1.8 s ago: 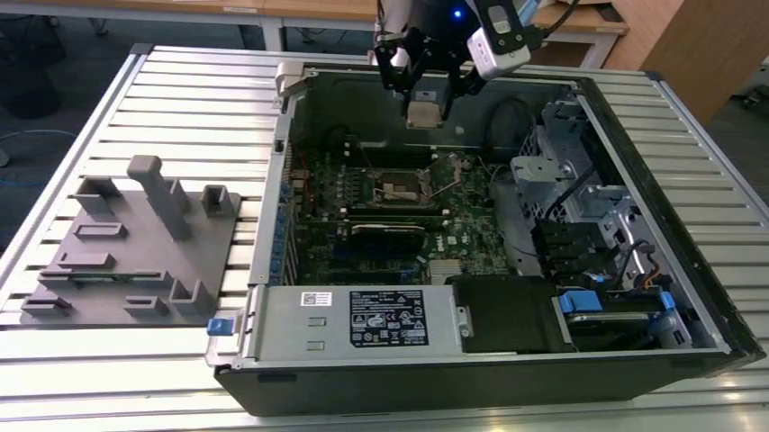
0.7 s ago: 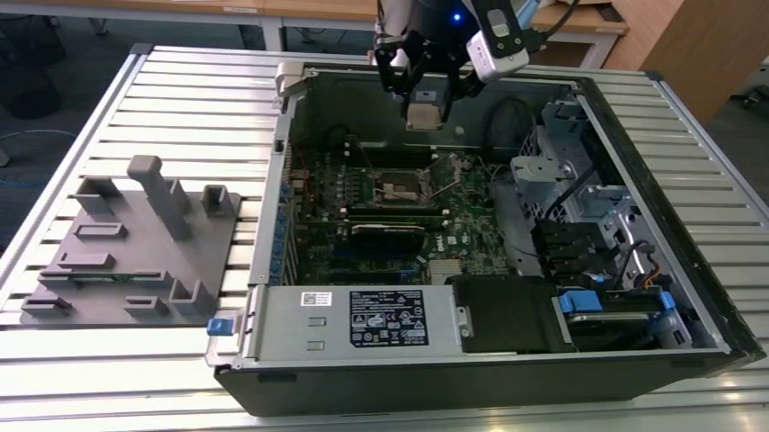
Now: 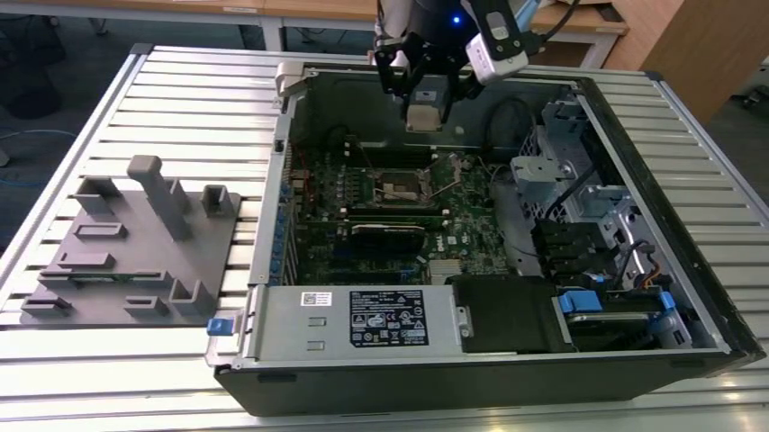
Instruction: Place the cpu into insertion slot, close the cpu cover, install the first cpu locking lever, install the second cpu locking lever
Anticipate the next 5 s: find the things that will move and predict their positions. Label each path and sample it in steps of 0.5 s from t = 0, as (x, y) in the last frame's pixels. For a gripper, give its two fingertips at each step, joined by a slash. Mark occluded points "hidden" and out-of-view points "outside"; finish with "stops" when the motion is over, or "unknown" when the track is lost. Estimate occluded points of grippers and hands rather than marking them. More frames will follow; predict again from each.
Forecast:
silver square CPU: (423, 119) (422, 120) (421, 123) (421, 126) (420, 129) (420, 132) (419, 136) (418, 141) (418, 146) (416, 152) (416, 154)
gripper: (439, 122)/(405, 120) (439, 123)/(405, 122) (438, 126)/(405, 125) (437, 130)/(404, 128) (437, 133)/(404, 131) (436, 135)/(403, 134) (435, 139)/(403, 137) (434, 143)/(402, 142) (433, 148)/(402, 147) (432, 153)/(401, 152) (432, 156)/(401, 155)

